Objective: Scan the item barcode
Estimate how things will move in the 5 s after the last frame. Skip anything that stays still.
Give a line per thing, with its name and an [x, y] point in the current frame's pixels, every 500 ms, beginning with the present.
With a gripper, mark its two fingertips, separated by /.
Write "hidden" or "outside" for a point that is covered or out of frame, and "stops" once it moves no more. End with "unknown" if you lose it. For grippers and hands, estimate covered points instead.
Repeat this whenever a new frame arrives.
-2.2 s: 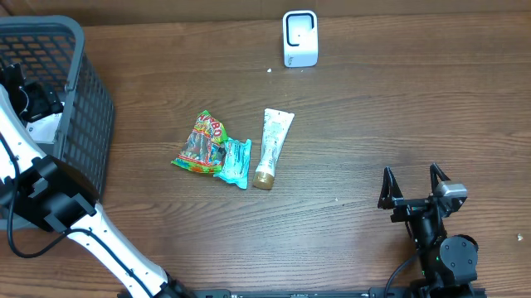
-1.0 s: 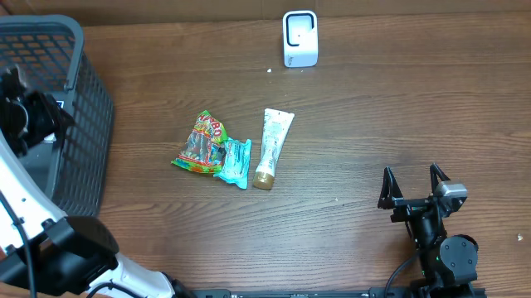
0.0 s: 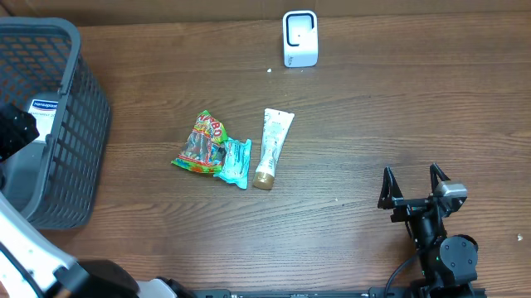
white Hansaplast plaster box: [41, 120] [41, 120] [41, 120] [41, 120] [41, 120] [42, 121] [47, 126] [51, 131] stops
robot's left gripper: outside/[29, 121] [23, 154]/[54, 128] [9, 125]/[52, 111] [17, 124]/[58, 116] [28, 125]/[61, 120] [52, 125]/[53, 125] [62, 131]/[62, 130] [65, 136]/[91, 117] [37, 137]/[75, 125] [29, 129]/[69, 125] [39, 133]/[69, 130]

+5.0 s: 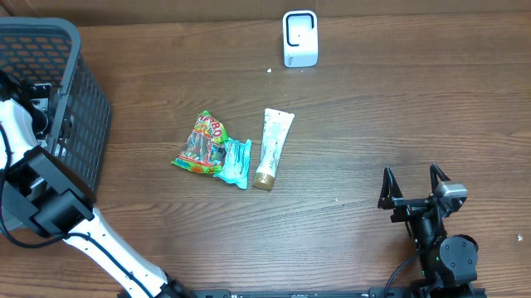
white Hansaplast plaster box: [51, 132] [52, 131] [30, 99] [27, 59] [61, 103] [76, 123] stops
robot's left gripper: [39, 133]/[69, 130] [40, 138]/[70, 130] [9, 104]/[38, 88] outside/[24, 35] [81, 45]/[130, 38] [39, 45]/[94, 30] outside [17, 128]/[50, 100] [41, 125]/[75, 102] [53, 130]/[86, 108] [58, 135]/[91, 115]

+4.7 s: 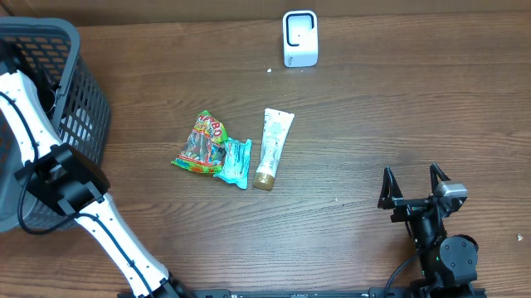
white Hansaplast plaster box: [75, 124] [75, 126] [75, 126] [75, 126] [75, 126] [75, 126] [72, 123] [70, 121] [50, 104] [47, 69] [55, 25]
robot's left gripper: [55, 129]/[88, 108] [57, 136]/[90, 115] [62, 140]/[95, 120] [63, 139]/[95, 120] [69, 138]/[97, 120] [72, 136]/[94, 122] [72, 140]/[93, 126] [61, 132]/[83, 118] [44, 117]/[66, 102] outside/[24, 66] [40, 41]/[73, 28]

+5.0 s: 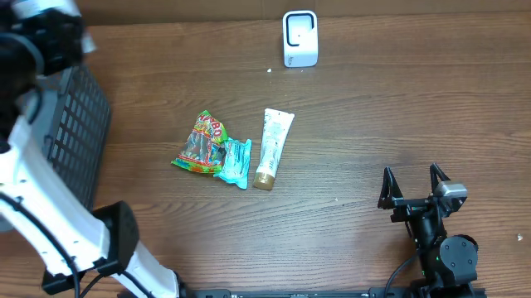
white Hansaplast plaster box: [55, 25] [222, 38] [322, 108] [330, 139] stops
robot's left gripper: [40, 41]/[73, 28] [217, 50]/[245, 50] [311, 113]/[333, 116] [315, 137]/[348, 141] [312, 116]/[351, 121] [216, 47]/[270, 47] [50, 105]/[114, 80] [55, 103]/[118, 79] [55, 103]/[118, 79] [75, 101]/[134, 83] [117, 114]/[166, 104]

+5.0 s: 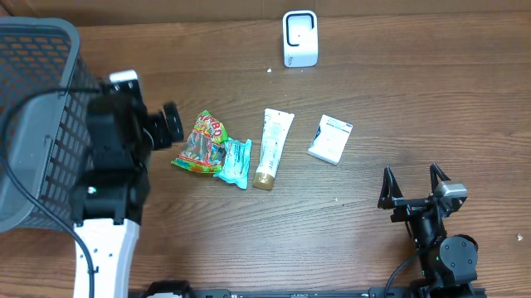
robot's left gripper: [117, 114]/[166, 104] [120, 137]/[167, 127] [121, 141]/[167, 131] stops
robot's right gripper: [386, 169]/[429, 165] [386, 169]/[429, 165] [386, 169]/[429, 165] [386, 169]/[429, 165] [384, 168]/[427, 161] [370, 136]/[411, 122] [342, 103]/[374, 106] [337, 125]/[359, 139] [325, 121]/[346, 135] [312, 130]/[330, 141] [319, 115]/[329, 127]

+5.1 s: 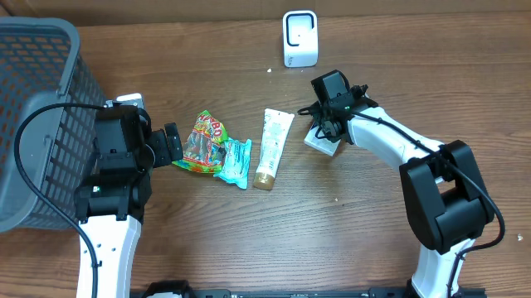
white Hansaplast plaster box: [328, 132] [332, 133] [340, 136] [356, 145] [361, 144] [357, 142] [349, 136] [347, 136] [347, 136] [347, 136] [355, 138]
robot's right gripper: [320, 112]/[329, 124] [323, 108]/[332, 121] [328, 120]/[344, 131] [339, 130]/[367, 135] [350, 128]/[375, 142] [348, 137]/[370, 156] [340, 130]/[366, 155] [337, 121]/[364, 147] [330, 130]/[356, 155] [329, 130]/[353, 153] [335, 142]/[353, 155]

